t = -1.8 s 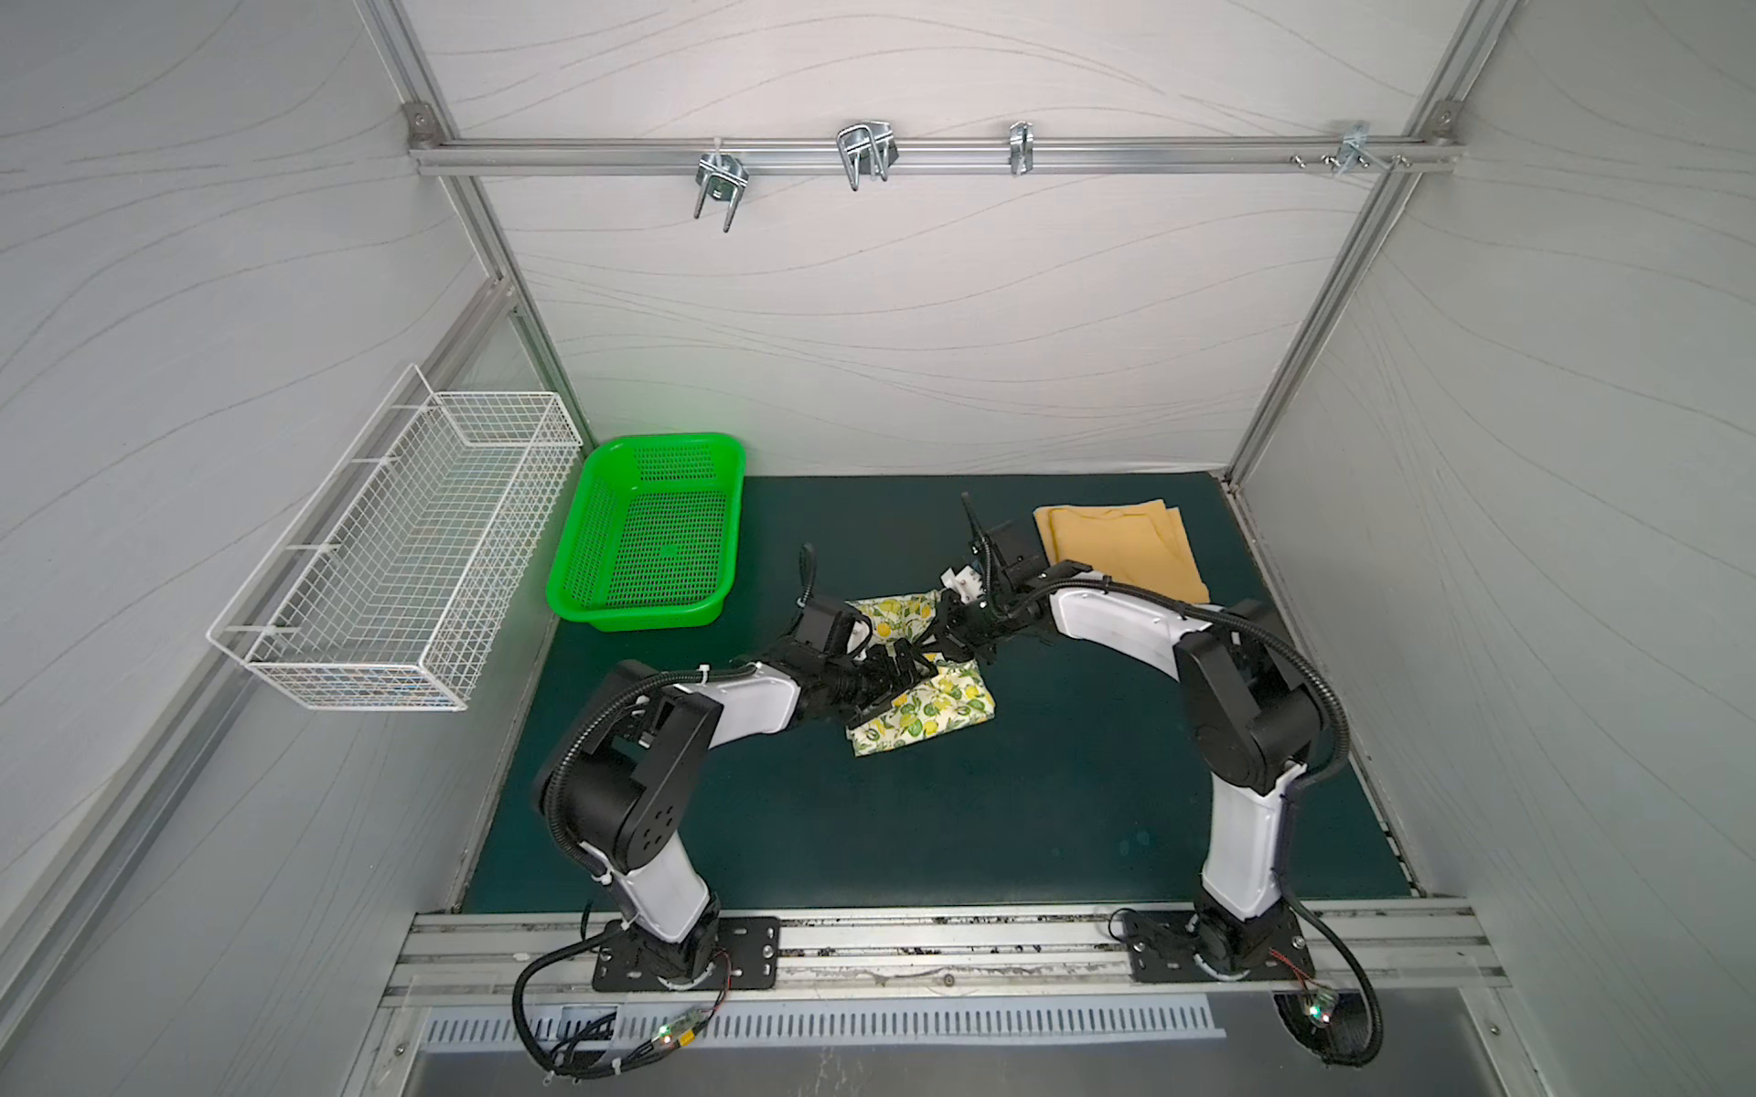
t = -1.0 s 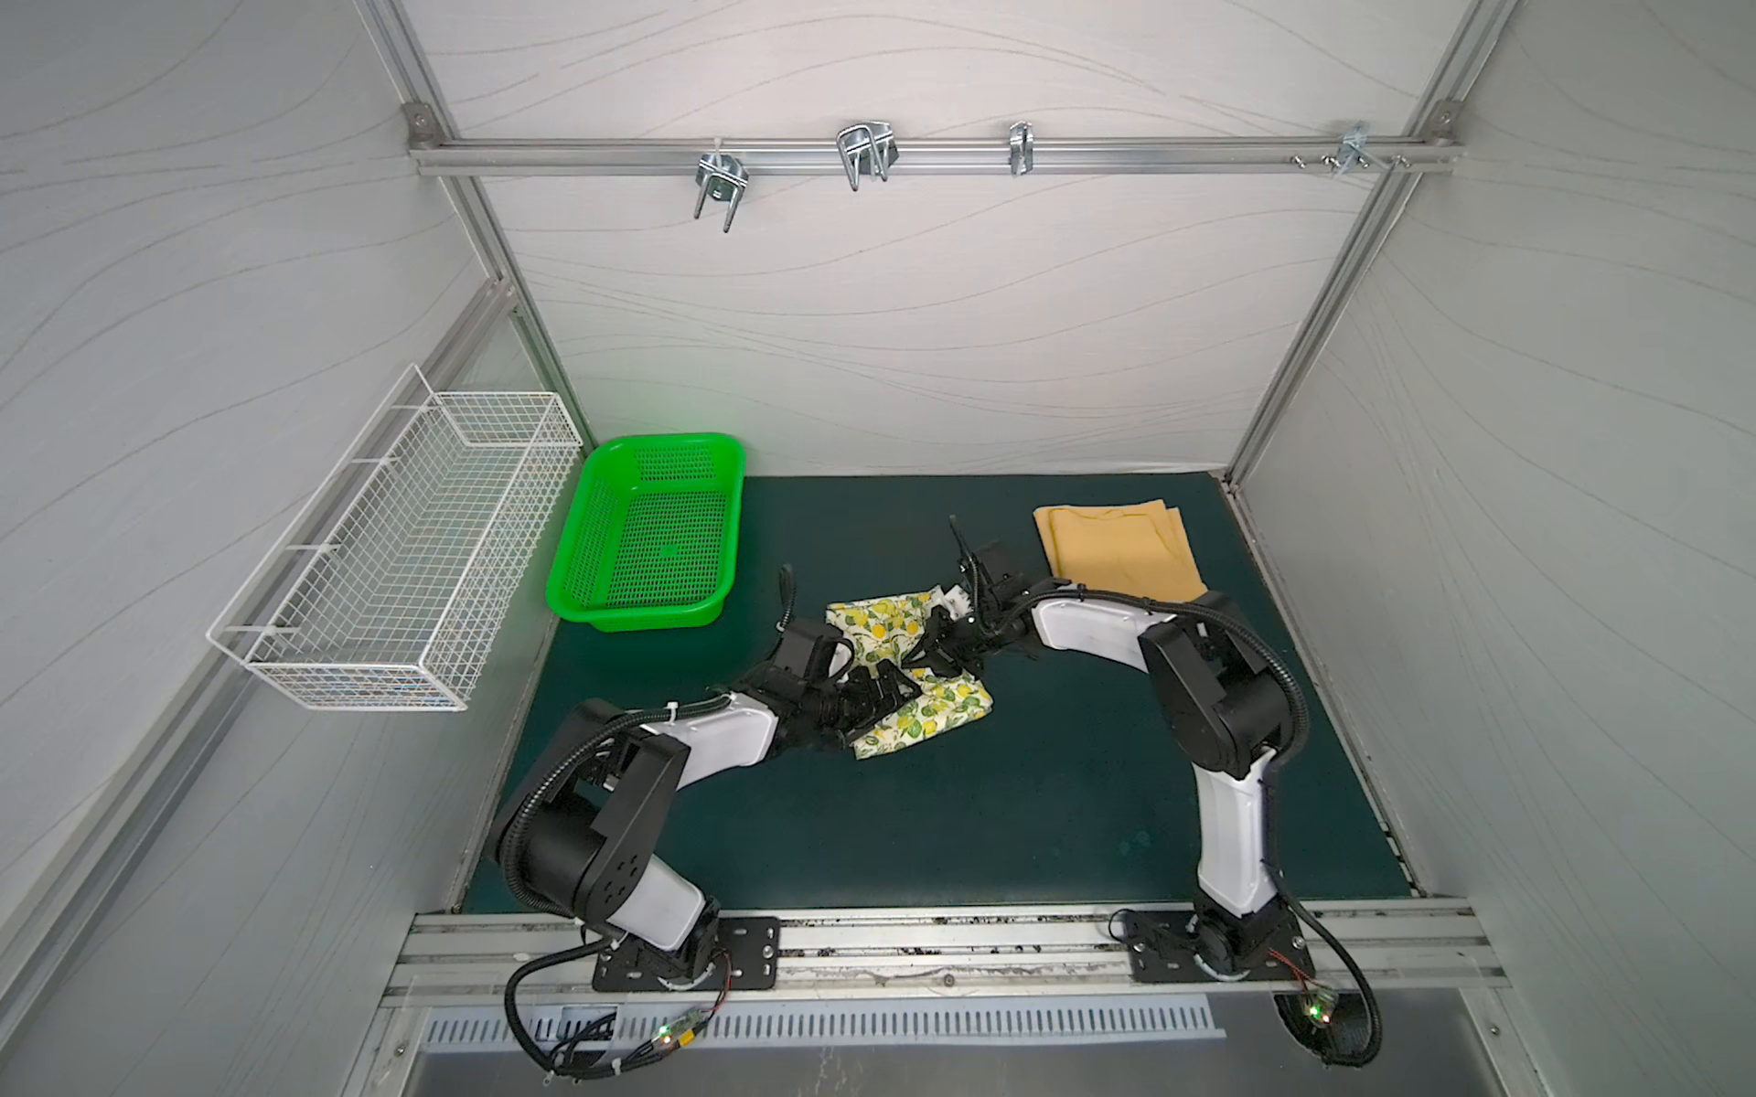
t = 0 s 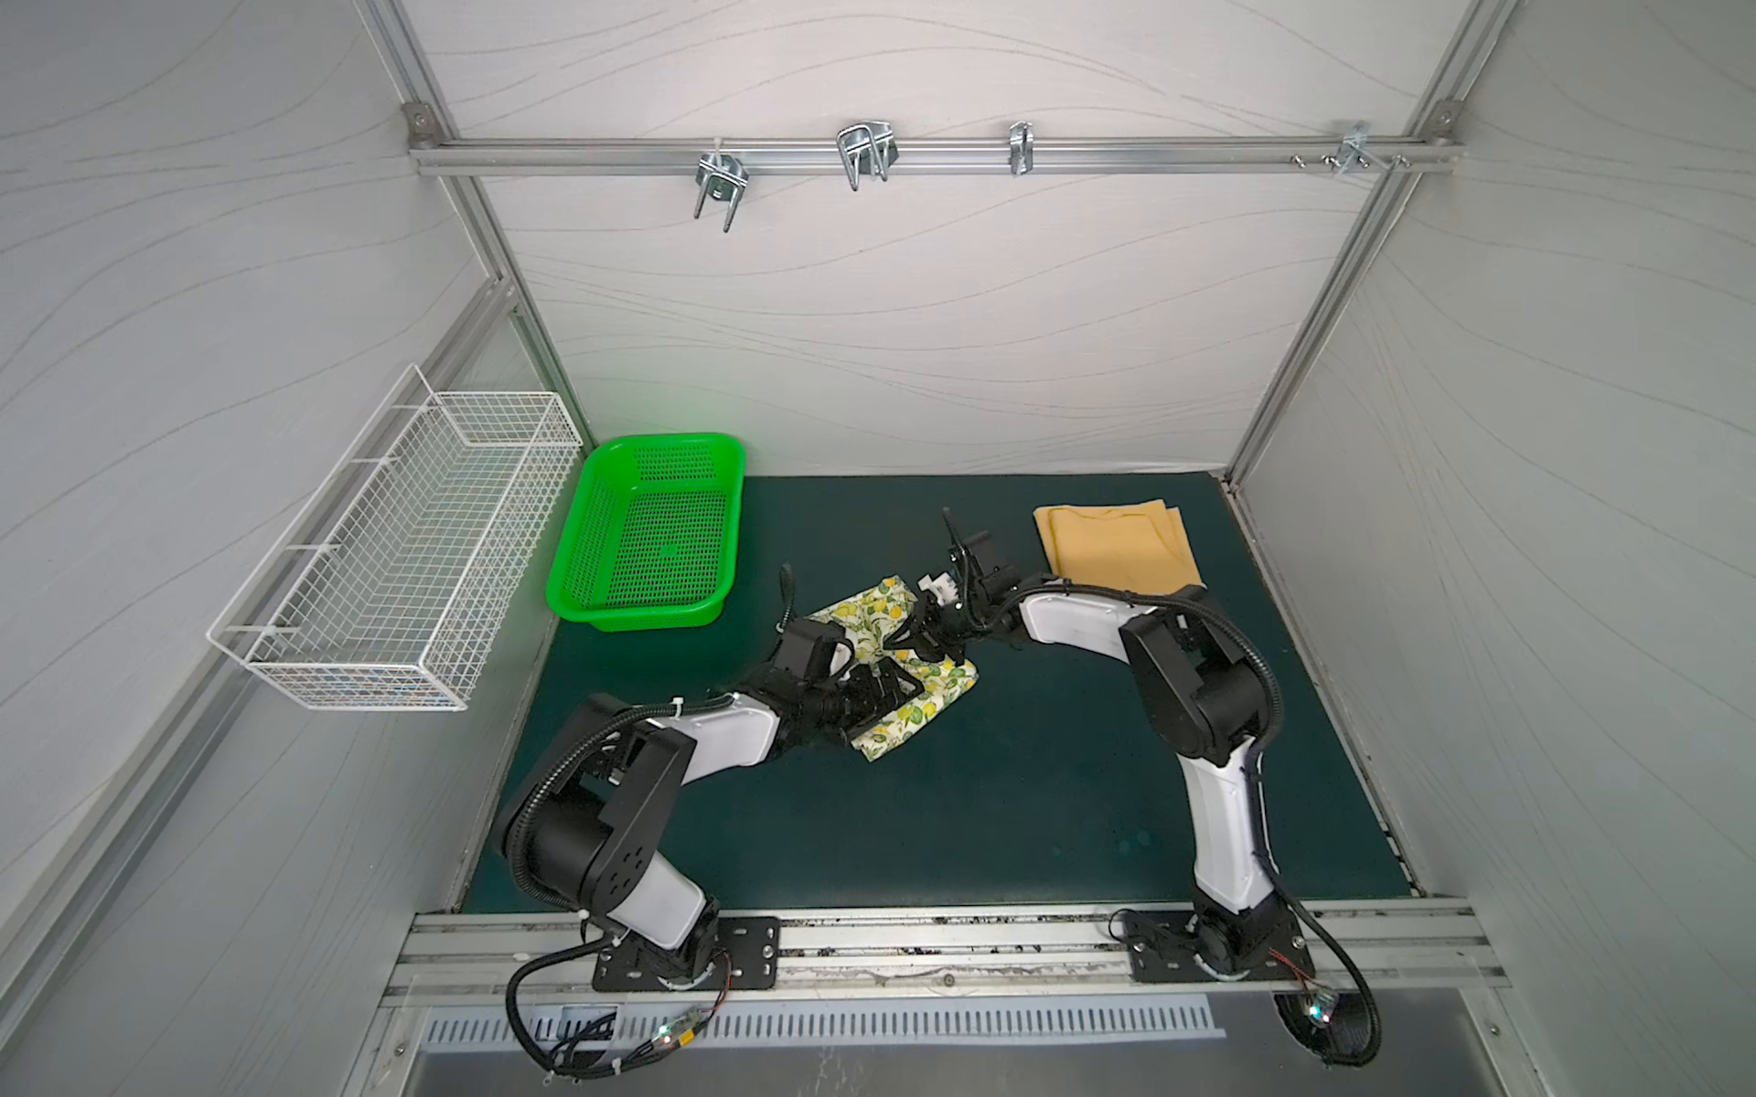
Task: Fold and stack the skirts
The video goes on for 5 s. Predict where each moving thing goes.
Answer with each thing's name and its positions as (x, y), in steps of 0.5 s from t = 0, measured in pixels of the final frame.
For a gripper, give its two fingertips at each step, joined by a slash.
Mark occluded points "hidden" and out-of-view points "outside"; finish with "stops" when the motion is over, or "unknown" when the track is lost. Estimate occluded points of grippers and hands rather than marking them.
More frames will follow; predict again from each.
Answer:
robot's left gripper: (879, 716)/(922, 689) (879, 716)/(922, 689) (877, 716)/(920, 689) (870, 717)/(914, 690) (869, 717)/(913, 690) (865, 715)/(910, 688) (855, 707)/(899, 679) (843, 707)/(887, 677) (815, 692)/(861, 660) (851, 687)/(896, 657) (891, 695)/(933, 663)
robot's right gripper: (885, 645)/(889, 649) (852, 625)/(886, 663) (834, 594)/(864, 635) (841, 555)/(874, 591) (869, 584)/(906, 616) (874, 612)/(910, 644) (866, 642)/(902, 674) (865, 652)/(898, 687) (866, 662)/(896, 699) (866, 544)/(890, 579) (865, 578)/(891, 614)

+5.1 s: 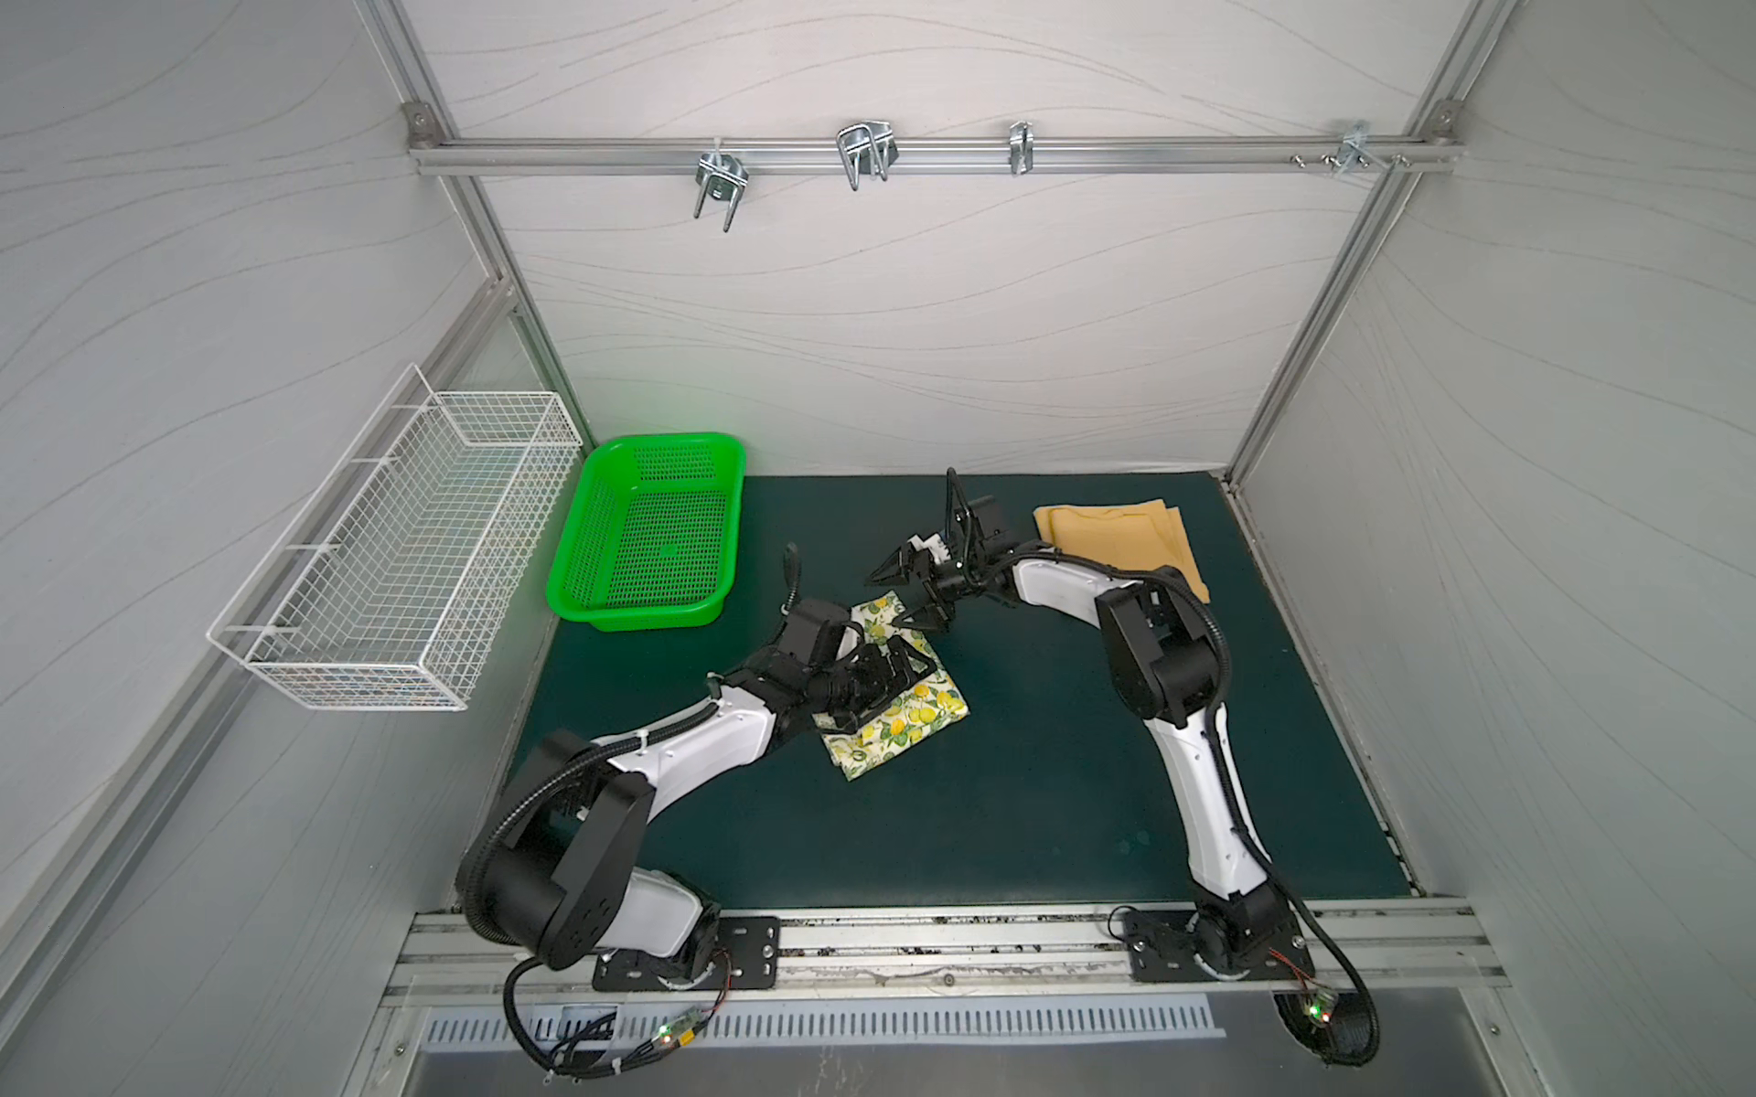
robot's left gripper: (893, 699)/(936, 667) (877, 734)/(922, 702) (850, 697)/(898, 668) (872, 639)/(917, 615) (858, 623)/(901, 592) (858, 665)/(895, 629) (850, 659)/(886, 624) (844, 711)/(879, 673) (844, 721)/(878, 685) (855, 637)/(890, 602) (857, 652)/(888, 615)
robot's right gripper: (867, 583)/(893, 619) (889, 607)/(911, 643) (924, 639)/(945, 676) (909, 677)/(936, 709) (914, 599)/(945, 619) (917, 605)/(948, 628) (911, 587)/(937, 615) (902, 602)/(927, 633) (907, 604)/(933, 633) (921, 610)/(947, 637) (928, 690)/(956, 718)

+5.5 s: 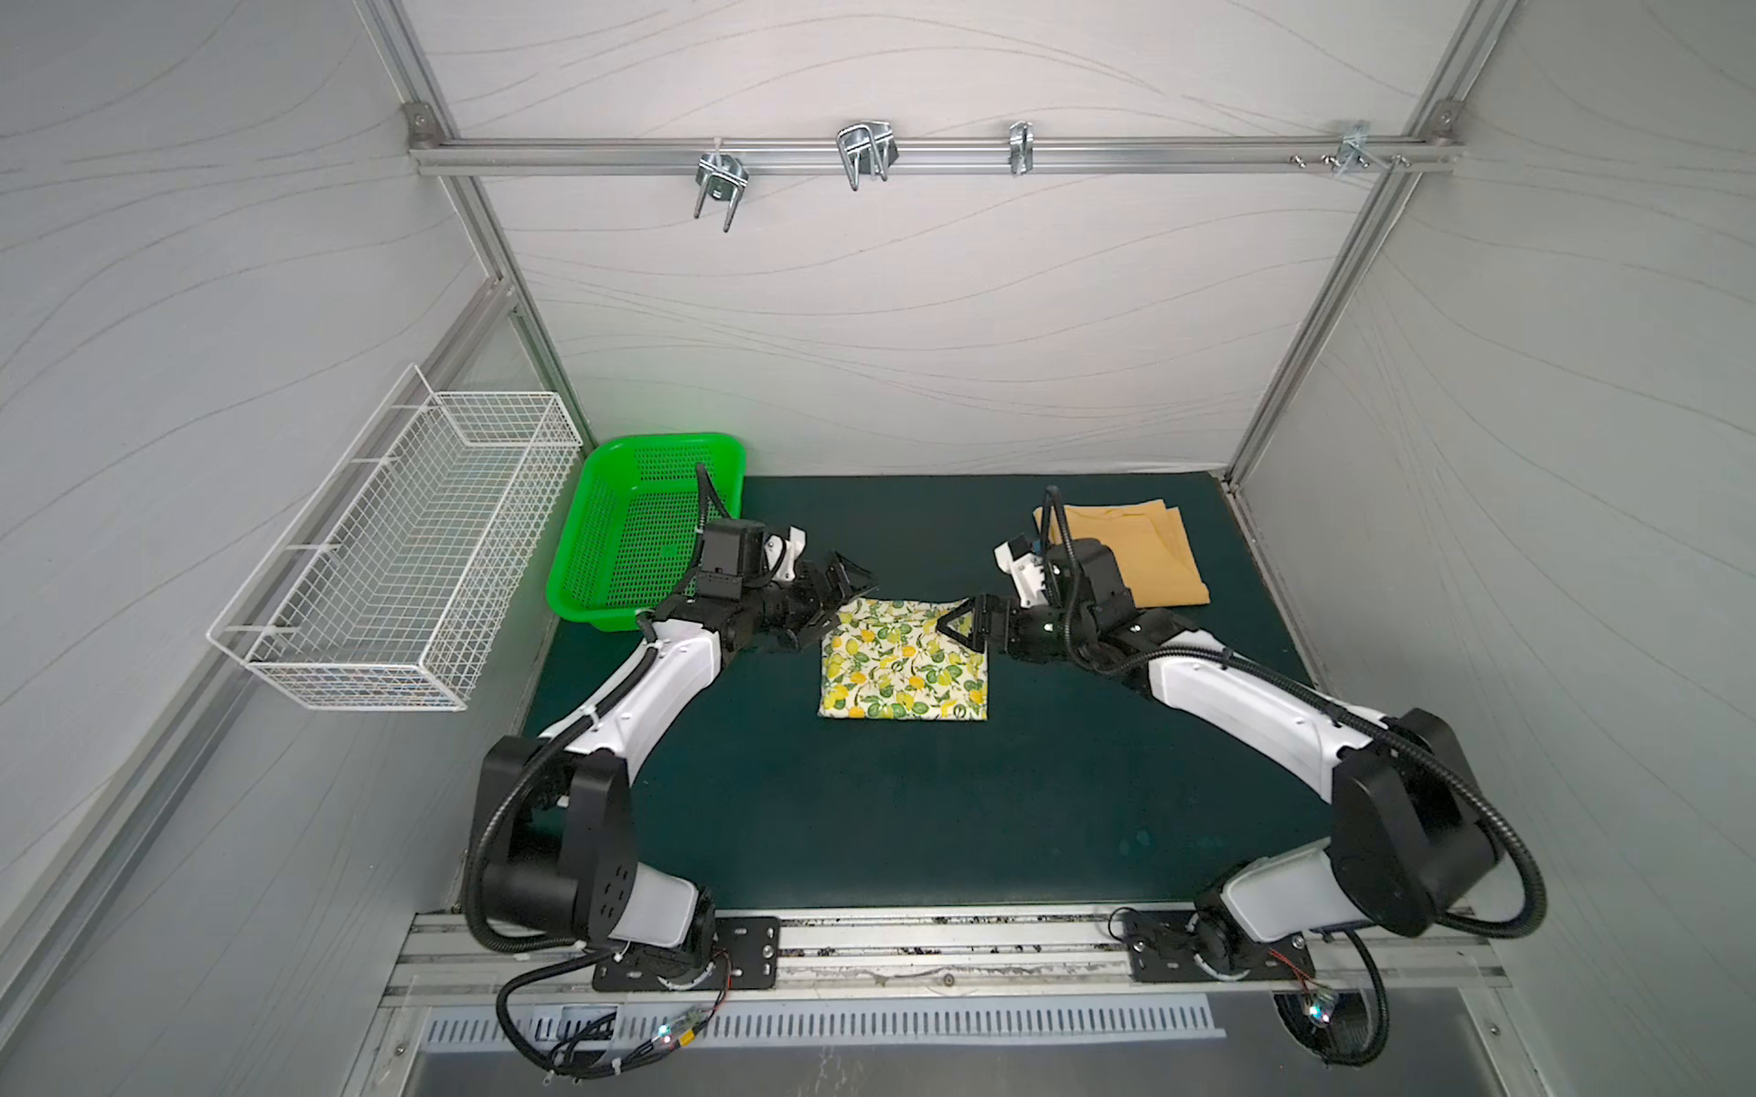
lemon-print skirt: (905, 658) (905, 658) (905, 658) (914, 649) (932, 628) (973, 600) (1042, 564) (1110, 529) (1117, 549) stops
robot's left gripper: (839, 616)/(875, 581) (776, 703)/(827, 667) (775, 714)/(826, 678) (780, 713)/(830, 676) (784, 708)/(833, 672) (799, 692)/(843, 657) (808, 692)/(850, 658) (809, 692)/(851, 658) (808, 696)/(851, 662) (800, 675)/(847, 642) (755, 625)/(816, 604)
robot's right gripper: (943, 623)/(985, 632) (959, 663)/(1013, 658) (944, 656)/(991, 653) (949, 661)/(959, 661) (962, 632)/(964, 632) (1031, 557)/(1033, 557) (1092, 495)/(1093, 494) (1160, 494)/(1161, 494) (1168, 541)/(1170, 541) (1168, 533)/(1193, 538) (1117, 502)/(1175, 522)

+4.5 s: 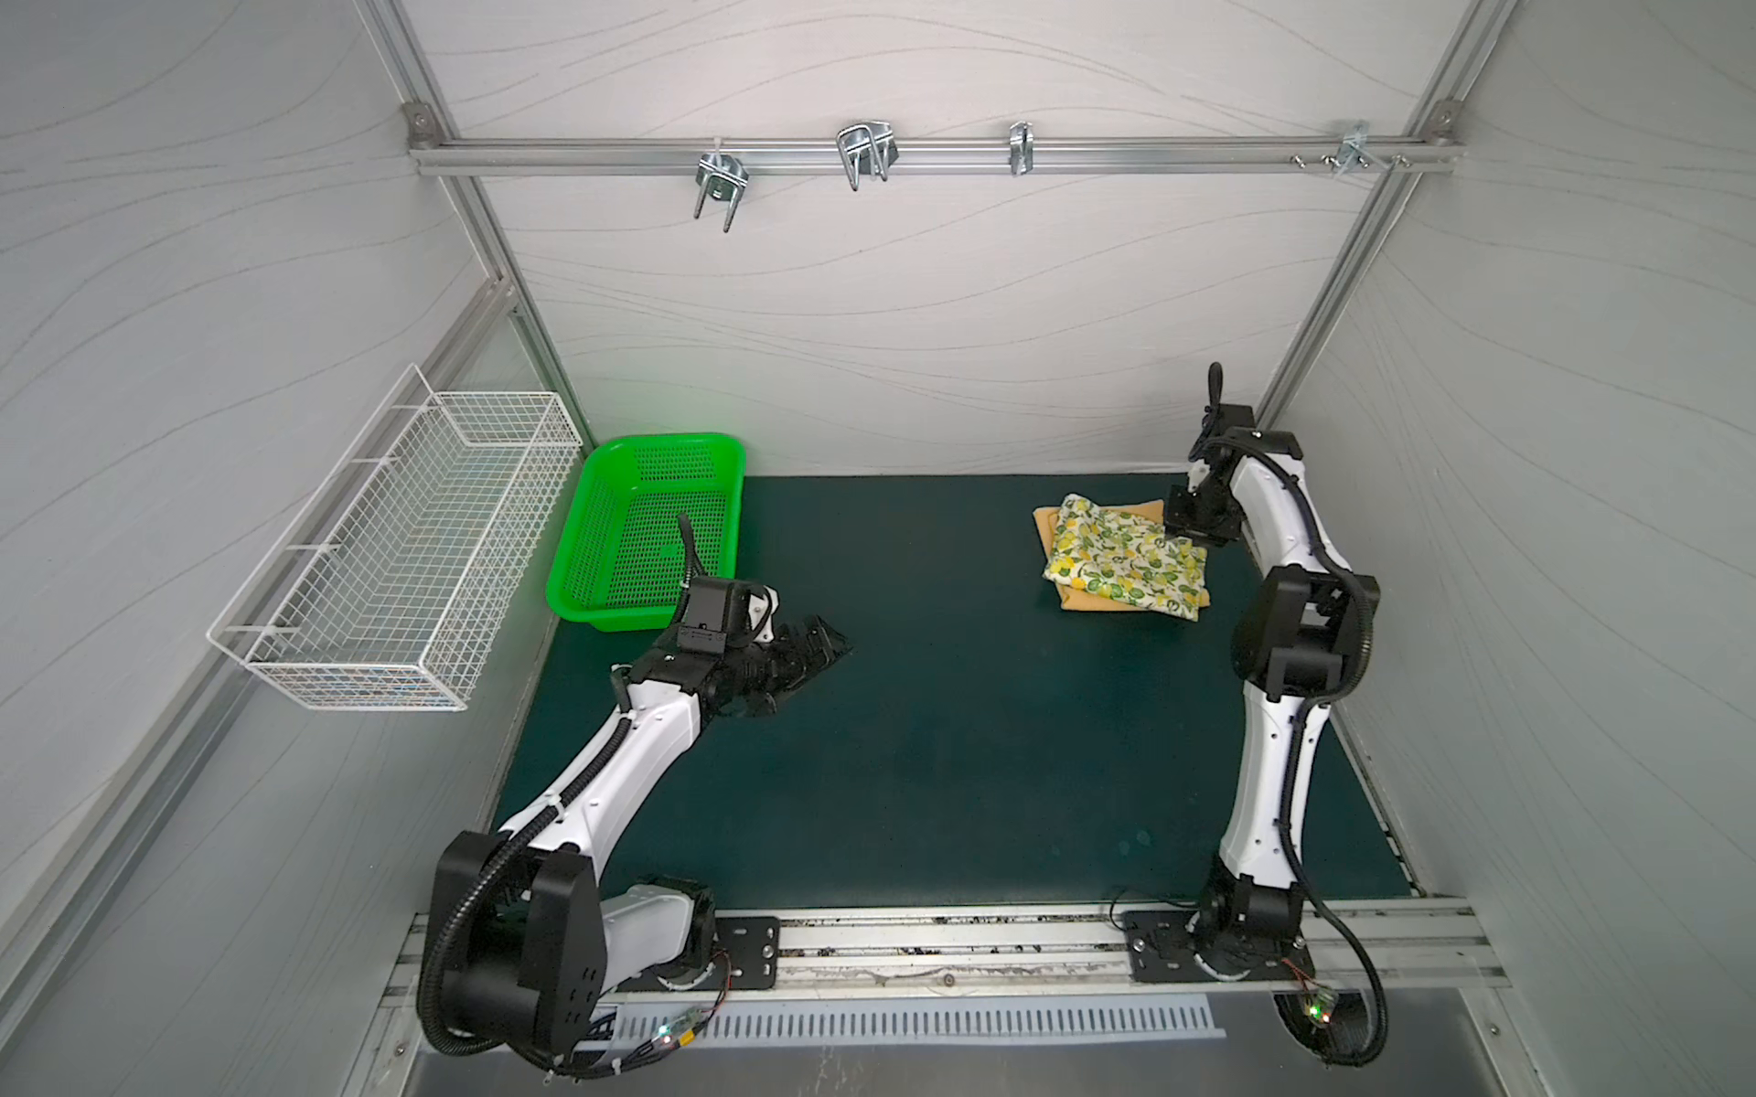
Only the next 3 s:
robot's left gripper: (802, 678)/(848, 645) (758, 624)/(818, 602) (700, 642)/(768, 627) (653, 662)/(719, 643) (665, 650)/(727, 633) (674, 633)/(737, 621) (679, 633)/(742, 622)
robot's right gripper: (1169, 537)/(1193, 542) (1121, 499)/(1180, 518) (1090, 566)/(1150, 581) (1090, 599)/(1150, 604) (1101, 606)/(1163, 608) (1106, 631)/(1166, 631) (1101, 626)/(1161, 624)

